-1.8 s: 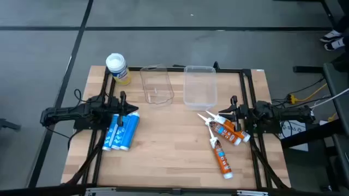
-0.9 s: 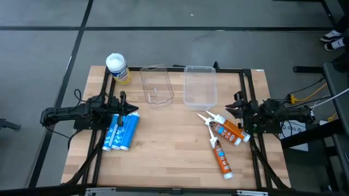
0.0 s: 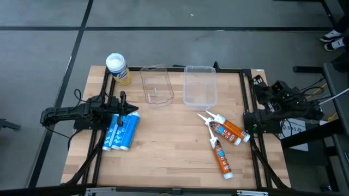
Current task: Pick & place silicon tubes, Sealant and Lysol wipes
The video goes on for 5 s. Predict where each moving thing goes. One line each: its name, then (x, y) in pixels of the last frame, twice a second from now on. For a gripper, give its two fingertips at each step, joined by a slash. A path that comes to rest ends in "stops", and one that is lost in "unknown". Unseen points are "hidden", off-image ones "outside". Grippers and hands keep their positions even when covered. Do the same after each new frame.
robot's right gripper: (254, 88)/(252, 86) (242, 89)/(240, 87) (217, 96)/(216, 94) (204, 105)/(204, 103) (197, 109)/(197, 108) (200, 120)/(200, 118) (210, 134)/(211, 133) (211, 148)/(213, 147) (212, 150)/(213, 149) (214, 154)/(217, 152) (217, 149)/(223, 145)

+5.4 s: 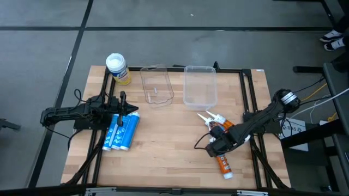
orange silicone tube: (220, 155) (220, 155) (220, 155) (220, 155) (215, 142) (210, 111) (208, 86) (209, 79) (207, 85) stops
robot's right gripper: (214, 149)/(222, 144) (213, 148)/(222, 143) (211, 147)/(219, 143) (209, 147)/(216, 144) (205, 131)/(213, 128) (201, 101)/(209, 99) (203, 71)/(212, 70) (205, 68)/(214, 68) (203, 75)/(211, 75) (203, 78)/(211, 79) (203, 79)/(211, 79)

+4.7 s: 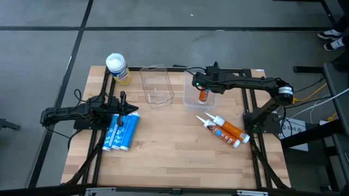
orange silicone tube: (205, 88) (205, 87) (203, 84) (197, 90) stops
robot's right gripper: (203, 79)/(211, 79) (203, 79)/(211, 79) (202, 79)/(211, 80) (201, 80)/(210, 80) (199, 85)/(209, 83) (203, 109)/(211, 103) (214, 129)/(219, 121) (215, 134)/(220, 125) stops

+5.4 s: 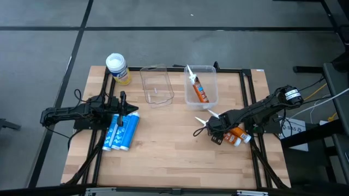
orange silicone tube: (221, 133) (212, 115) (203, 96) (195, 82) (193, 72) (192, 69) (191, 73) (190, 79) (190, 83) stops
robot's right gripper: (217, 136)/(221, 130) (208, 138)/(212, 132) (193, 108)/(199, 104) (192, 82)/(199, 80) (186, 74)/(193, 73) (188, 70)/(195, 68) (185, 75)/(192, 73) (184, 75)/(193, 74) (185, 73)/(193, 72) (198, 87)/(206, 82) (217, 107)/(223, 100)

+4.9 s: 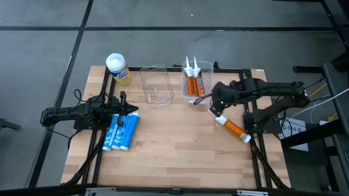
orange silicone tube: (232, 127) (232, 127) (232, 127) (232, 127) (232, 127) (232, 127) (232, 127) (231, 127) (224, 124) (216, 119) (208, 107)
robot's right gripper: (214, 104)/(221, 97) (221, 116)/(226, 108) (217, 127)/(222, 120) (223, 126)/(227, 119) (223, 124)/(228, 117) (222, 123)/(226, 116) (221, 125)/(225, 118) (221, 125)/(225, 119) (221, 125)/(224, 120) (210, 121)/(214, 116) (200, 103)/(204, 98)

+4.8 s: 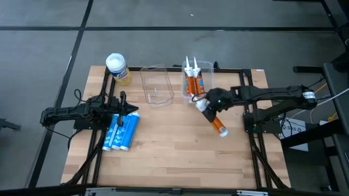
orange silicone tube: (210, 117) (205, 93) (205, 76) (208, 63) (207, 61) (207, 62) (207, 63) (206, 65) (206, 67) (206, 71) (207, 76)
robot's right gripper: (203, 112)/(206, 107) (198, 87)/(203, 83) (199, 70)/(205, 67) (206, 57)/(213, 56) (204, 55)/(212, 54) (204, 56)/(211, 55) (203, 57)/(211, 56) (201, 58)/(209, 57) (202, 61)/(210, 60) (201, 62)/(210, 60) (199, 63)/(207, 61)

